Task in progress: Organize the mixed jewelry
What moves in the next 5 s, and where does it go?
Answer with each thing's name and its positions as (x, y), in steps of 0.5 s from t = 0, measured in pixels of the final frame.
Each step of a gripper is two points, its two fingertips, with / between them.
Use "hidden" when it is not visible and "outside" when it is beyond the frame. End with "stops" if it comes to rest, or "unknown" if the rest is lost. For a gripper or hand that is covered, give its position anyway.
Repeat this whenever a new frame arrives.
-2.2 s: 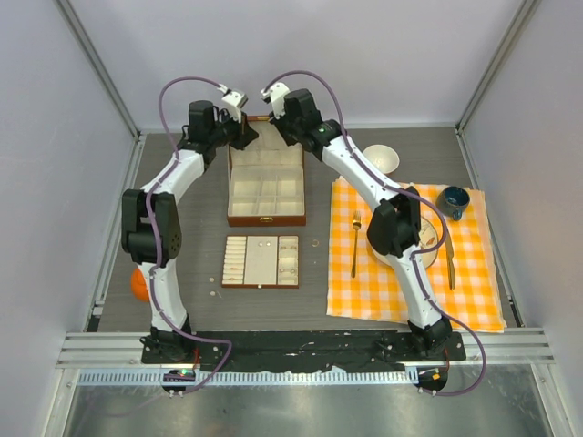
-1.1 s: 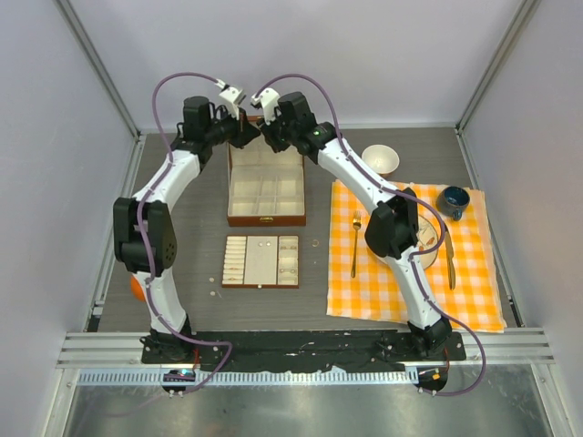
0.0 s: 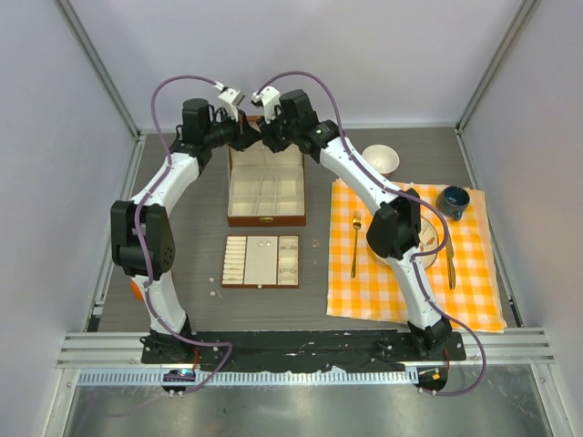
robot's right gripper: (264, 143)/(268, 139) (264, 145)/(268, 141) (266, 143)/(267, 142) (266, 142)/(268, 141) (266, 141)/(268, 140) (269, 139)/(269, 139) (277, 133)/(277, 133) (282, 129)/(282, 129) stops

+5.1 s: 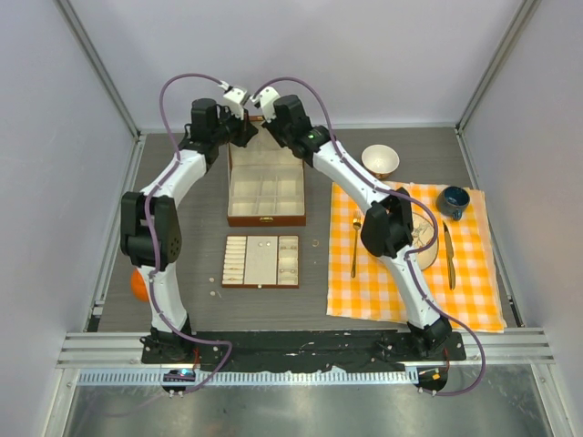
thin silver necklace: (262, 140) (262, 140) (262, 140) (262, 140) (262, 139) (261, 140) (261, 144) (262, 155) (261, 162) (261, 163) hidden
robot's left gripper: (255, 129)/(255, 129) (255, 128)/(255, 128) (255, 129)/(256, 129) (257, 129)/(257, 130) (258, 129)/(258, 129) (247, 127)/(248, 127) (248, 130)/(249, 130) (248, 135)/(256, 139) (246, 134)/(255, 138) (244, 152)/(261, 158) (259, 164)/(278, 169)
robot's right gripper: (282, 129)/(282, 128) (283, 129)/(283, 128) (284, 129)/(284, 129) (286, 130)/(286, 130) (288, 129)/(288, 129) (301, 125)/(303, 124) (301, 129)/(303, 127) (300, 138)/(303, 135) (300, 140)/(304, 137) (294, 150)/(302, 144) (303, 152)/(311, 145)

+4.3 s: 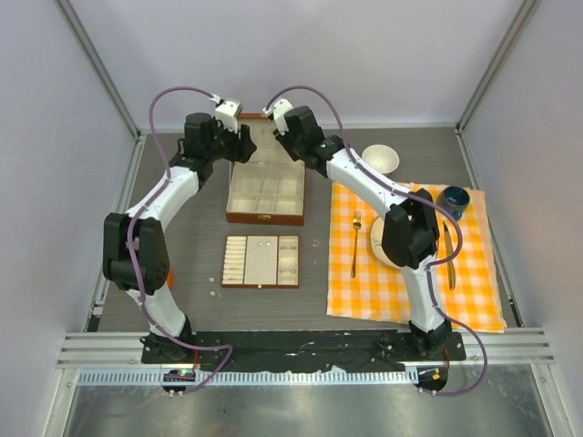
robot's left gripper: (242, 141)/(256, 147) (257, 162)/(275, 168) (257, 156)/(275, 161) (261, 159)/(275, 163) (263, 158)/(273, 161) (267, 160)/(275, 162) (270, 161)/(271, 161) (268, 157)/(268, 157) (263, 137)/(263, 137) stops
robot's right gripper: (293, 147)/(300, 141) (299, 151)/(307, 144) (309, 151)/(318, 144) (312, 152)/(321, 145) (313, 156)/(322, 149) (314, 157)/(322, 151) (314, 157)/(322, 150) (312, 157)/(321, 150) (307, 155)/(315, 147) (304, 164)/(310, 155) (297, 161)/(301, 152)

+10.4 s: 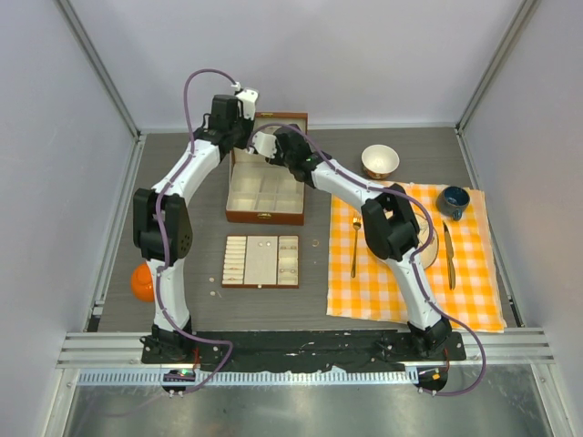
robot's left gripper: (251, 138)/(252, 138) (251, 138)/(252, 138) (251, 140)/(251, 140) (251, 142)/(251, 142) (251, 143)/(252, 143) (251, 143)/(251, 143) (251, 143)/(251, 143) (255, 144)/(255, 144) (259, 141)/(260, 141) (267, 139)/(267, 139) (271, 138)/(271, 138)
robot's right gripper: (289, 155)/(292, 144) (288, 156)/(291, 145) (287, 158)/(290, 148) (287, 159)/(290, 150) (288, 158)/(290, 151) (289, 155)/(290, 153) (289, 155)/(289, 155) (289, 158)/(289, 158) stops

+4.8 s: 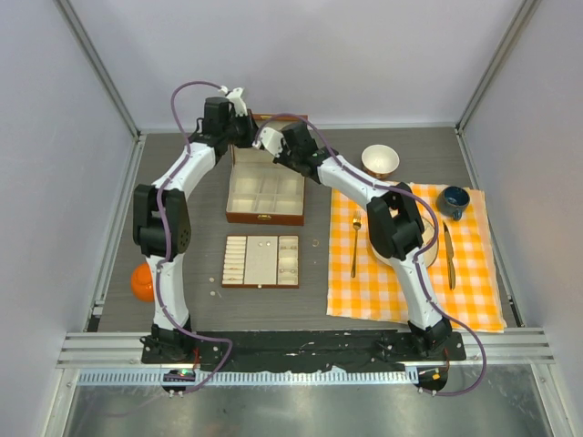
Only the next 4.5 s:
robot's left gripper: (269, 138)/(269, 138) (272, 137)/(272, 137) (274, 149)/(274, 149) (274, 150)/(274, 150) (272, 141)/(272, 141) (274, 142)/(274, 142) (271, 140)/(272, 140) (272, 142)/(273, 142) (272, 134)/(272, 134) (271, 133)/(271, 133)
robot's right gripper: (290, 159)/(290, 159) (291, 161)/(291, 161) (295, 174)/(295, 174) (295, 175)/(295, 175) (288, 164)/(291, 159) (276, 159)/(279, 150) (278, 153)/(282, 143) (281, 155)/(285, 145) (290, 166)/(295, 156) (294, 161)/(299, 151)

